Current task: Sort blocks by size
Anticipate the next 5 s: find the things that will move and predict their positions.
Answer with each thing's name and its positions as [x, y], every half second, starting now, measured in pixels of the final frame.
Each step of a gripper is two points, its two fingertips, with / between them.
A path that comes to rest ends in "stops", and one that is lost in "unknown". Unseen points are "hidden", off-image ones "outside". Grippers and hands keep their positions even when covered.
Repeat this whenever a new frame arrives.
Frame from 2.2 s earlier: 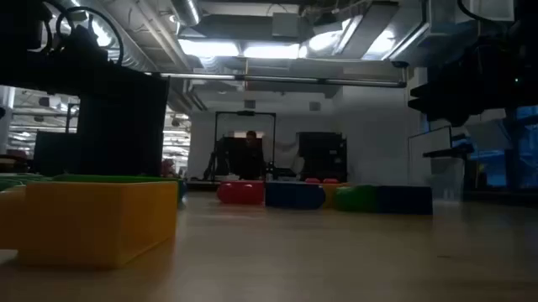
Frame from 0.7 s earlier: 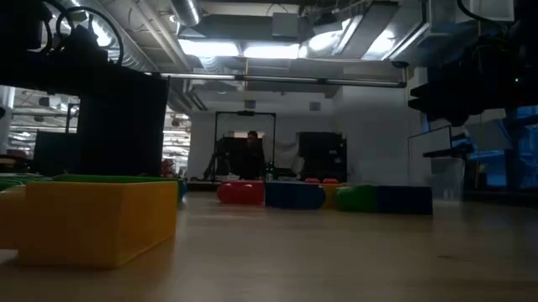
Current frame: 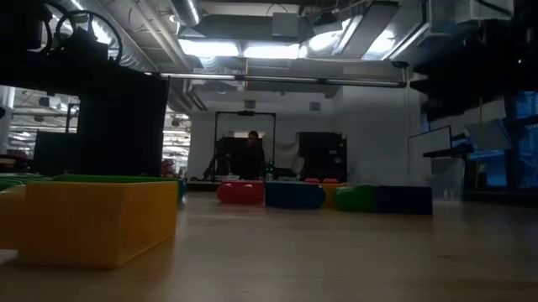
dark blue block: [402, 200] [402, 200] [402, 200] [402, 200] [402, 200] [401, 199] [400, 197] [395, 188] [389, 176] [394, 154] [398, 133]
small green block: [357, 199] [357, 199] [357, 199] [357, 199] [357, 199] [357, 199] [357, 199] [349, 198] [340, 198] stops
robot's right gripper: [412, 70]/[409, 85] [416, 36]/[409, 54] [395, 18]/[383, 40] [404, 52]/[388, 72] [415, 121]/[396, 131] [411, 166]/[395, 168] [408, 197]/[394, 193] [399, 196]/[390, 193] [393, 171]/[381, 169] [380, 126]/[373, 119] [399, 132]/[396, 124]

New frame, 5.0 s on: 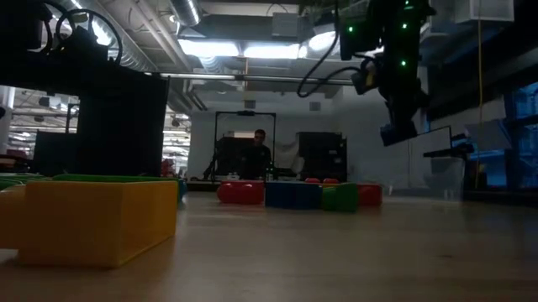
dark blue block: [398, 133] [401, 151] [398, 179] [392, 183] stops
red block: [363, 195] [363, 195] [363, 195] [363, 195] [363, 195] [363, 195] [363, 195] [363, 195] [354, 194] [346, 194] [346, 194]
robot's right gripper: [399, 132]/[396, 124] [402, 138]/[400, 131] [402, 140]/[399, 131] [401, 132]/[402, 127] [364, 114]/[368, 117] [363, 153]/[371, 154] [370, 180]/[379, 178] [371, 189]/[378, 187] [376, 194]/[376, 194] [378, 197]/[381, 198] [348, 169]/[357, 171]

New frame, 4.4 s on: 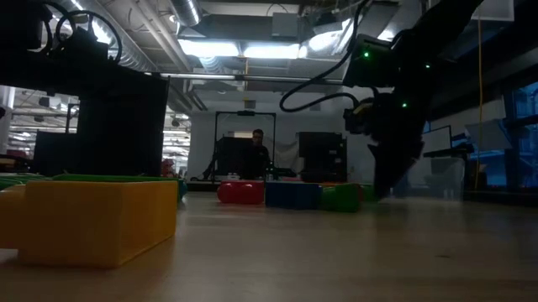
red block: [346, 194] [346, 194] [346, 194] [346, 194] [352, 180] hidden hidden hidden hidden hidden hidden
robot's left gripper: [146, 93]/[150, 87] [146, 93]/[150, 87] [146, 93]/[150, 87] [146, 93]/[150, 87] [146, 93]/[150, 88] [146, 93]/[150, 88] [146, 93]/[150, 88] [146, 94]/[150, 87] [147, 92]/[151, 85] [142, 90]/[141, 81] [154, 80]/[148, 66]
robot's right gripper: [378, 197]/[379, 197] [361, 180]/[369, 182] [336, 173]/[346, 171] [344, 199]/[352, 196] [354, 188]/[360, 185] [381, 129]/[385, 136] [505, 71]/[500, 86] outside outside outside outside

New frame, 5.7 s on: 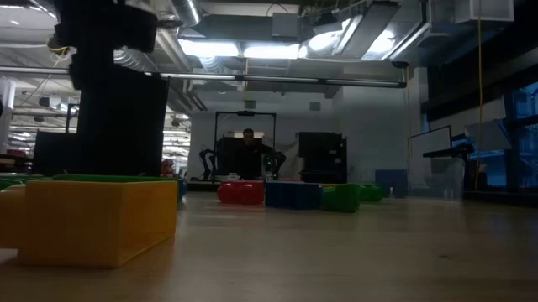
long green block: [115, 193] [117, 193] [119, 192] [115, 191] [87, 185] [59, 180] [46, 186] [38, 193] [36, 191] [30, 185] [32, 162]
robot's left gripper: [113, 104]/[112, 86] [113, 156]/[119, 146] [129, 185]/[137, 178] [128, 200]/[134, 196] [170, 157]/[173, 145] [57, 62]/[46, 41] outside [63, 148]/[49, 129] [69, 181]/[58, 165] [66, 192]/[53, 179] [44, 197]/[35, 189]
robot's right gripper: outside outside outside outside outside outside outside/[428, 22] [451, 0]/[431, 23] stops

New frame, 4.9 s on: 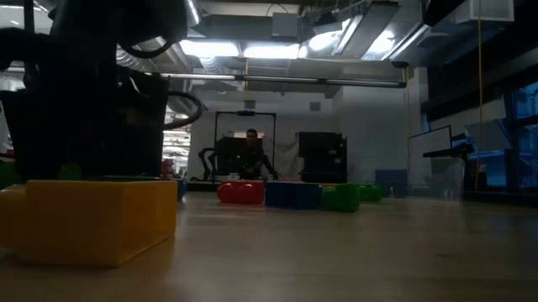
long green block: [30, 182] [39, 84] hidden hidden hidden hidden hidden hidden hidden hidden hidden
yellow block: [88, 223] [88, 223] [88, 223] [88, 223] [88, 223] [88, 223] [88, 223] [88, 223] [93, 221] [148, 204] [267, 159]
robot's left gripper: [51, 205]/[39, 199] [29, 109]/[14, 74] outside outside outside [87, 73]/[47, 24] [118, 124]/[77, 90] [108, 200]/[60, 188] [122, 213]/[78, 207] [133, 217]/[113, 213] [265, 163]/[264, 159]
robot's right gripper: [451, 0]/[431, 24] outside/[429, 21] outside/[427, 19] outside/[426, 18] outside/[427, 19] outside/[426, 19] outside/[427, 19] outside/[426, 18] outside/[426, 18] outside/[423, 16] outside/[449, 17]

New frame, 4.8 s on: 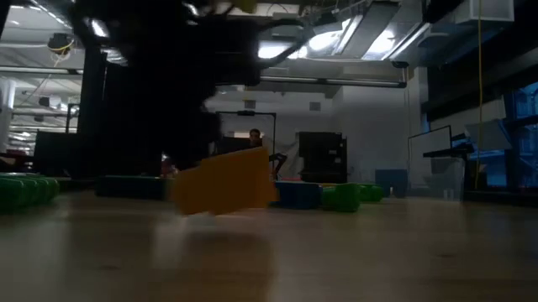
dark blue block: [392, 183] [392, 183] [392, 183] [392, 183] [392, 183] [392, 183] [392, 183] [392, 183] [393, 183] [401, 187] [405, 190]
yellow block: [224, 182] [331, 123] [346, 91] [346, 86] [348, 85] [356, 94] [373, 117] [386, 130] [400, 154] [430, 182] [440, 184]
robot's left gripper: [212, 191]/[207, 187] [308, 132]/[309, 129] [326, 95]/[330, 95] [327, 91]/[331, 90] [330, 88]/[334, 87] [331, 86]/[335, 86] [316, 101]/[324, 99] [301, 114]/[307, 113] [301, 114]/[305, 113] [273, 72]/[275, 70] [265, 63]/[267, 61]
robot's right gripper: outside/[433, 21] outside [408, 29]/[423, 50] [366, 65]/[376, 90] [342, 67]/[351, 95] [342, 85]/[348, 97] [362, 119]/[370, 125] [385, 135]/[394, 137] [385, 137]/[402, 140] [360, 121]/[366, 123] [362, 167]/[360, 161]

